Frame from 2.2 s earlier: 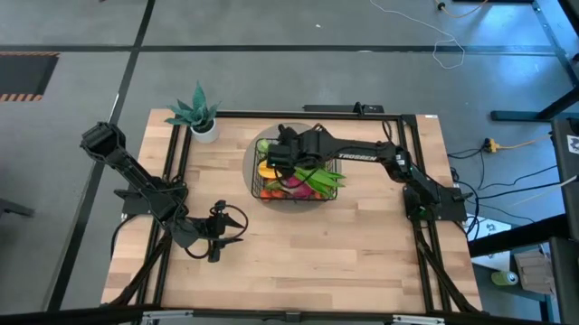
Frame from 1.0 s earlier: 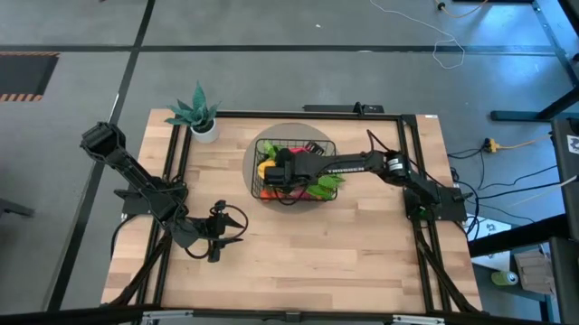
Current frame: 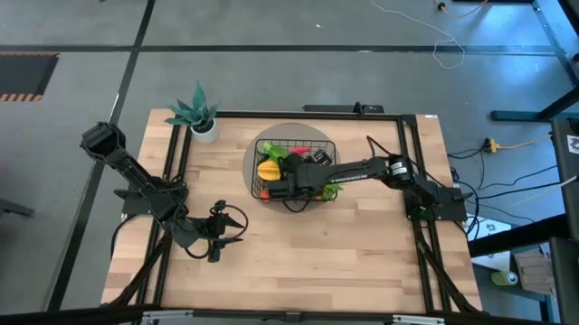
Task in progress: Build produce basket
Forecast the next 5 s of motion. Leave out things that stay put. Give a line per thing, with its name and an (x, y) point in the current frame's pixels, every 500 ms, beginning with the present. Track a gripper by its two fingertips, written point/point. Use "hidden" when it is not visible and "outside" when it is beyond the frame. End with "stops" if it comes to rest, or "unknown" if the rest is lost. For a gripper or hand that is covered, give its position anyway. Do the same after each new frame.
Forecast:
robot's left gripper: (245, 228)/(244, 239) (245, 228)/(244, 239) (245, 228)/(244, 239) (245, 228)/(244, 239) (239, 219)/(237, 230) (211, 205)/(206, 217) (218, 185)/(216, 197) (223, 161)/(225, 172) (229, 176)/(228, 187) (233, 184)/(232, 194) (234, 187)/(232, 197)
robot's right gripper: (301, 164)/(307, 160) (302, 172)/(307, 168) (294, 165)/(300, 160) (299, 199)/(302, 192) (307, 234)/(308, 225) (306, 231)/(307, 222) (304, 225)/(305, 216) stops

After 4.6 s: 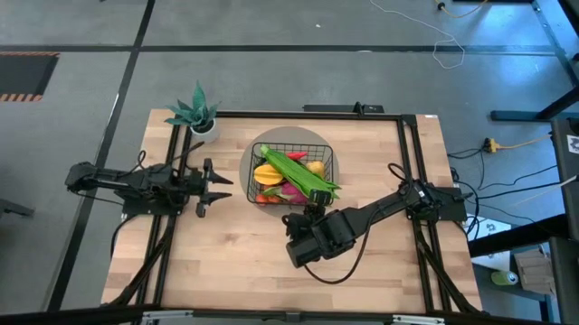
robot's right gripper: (303, 222)/(305, 213) (303, 224)/(306, 216) (303, 226)/(305, 218) (301, 227)/(304, 218) (291, 226)/(293, 217) (301, 206)/(301, 197) (308, 200)/(308, 191) (340, 182)/(341, 173) (360, 178)/(362, 170) (374, 167)/(378, 160) (380, 164)/(383, 158)

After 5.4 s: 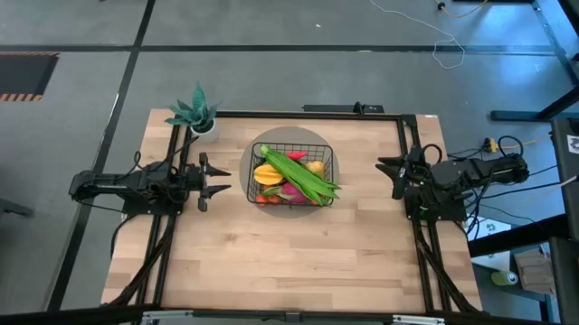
robot's right gripper: (375, 166)/(378, 160) (377, 163)/(380, 158) (372, 167)/(375, 161) (367, 174)/(370, 167) (365, 181)/(366, 173) (364, 189)/(364, 180) (363, 184)/(364, 176) (361, 190)/(360, 182) stops

